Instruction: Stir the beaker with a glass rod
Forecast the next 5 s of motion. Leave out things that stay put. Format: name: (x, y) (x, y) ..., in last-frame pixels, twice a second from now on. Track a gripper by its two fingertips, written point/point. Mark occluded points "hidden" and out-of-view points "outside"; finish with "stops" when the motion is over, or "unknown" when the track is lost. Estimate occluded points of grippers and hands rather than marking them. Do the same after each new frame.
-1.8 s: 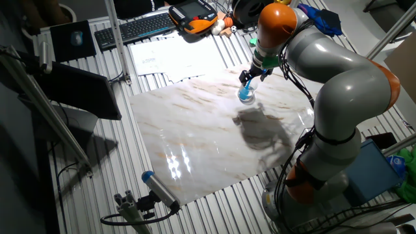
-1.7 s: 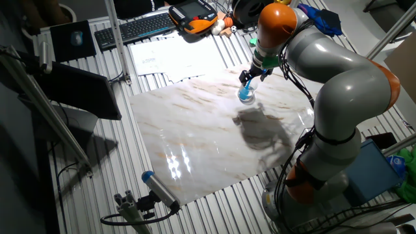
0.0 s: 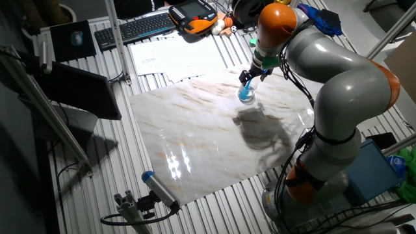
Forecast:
gripper: (243, 84)/(260, 80) (243, 84)/(260, 80) (243, 84)/(260, 80) (243, 84)/(260, 80) (243, 84)/(260, 80) (245, 85)/(258, 81) (248, 86)/(255, 83) (253, 84)/(254, 84) stops

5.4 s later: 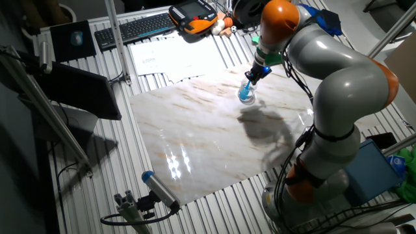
gripper: (253, 84)/(253, 84) (254, 79)/(256, 78) (254, 69)/(257, 69) (254, 66)/(259, 66) (250, 67)/(259, 65) (249, 67)/(258, 66) (251, 68)/(256, 67) (253, 68)/(254, 68) stops

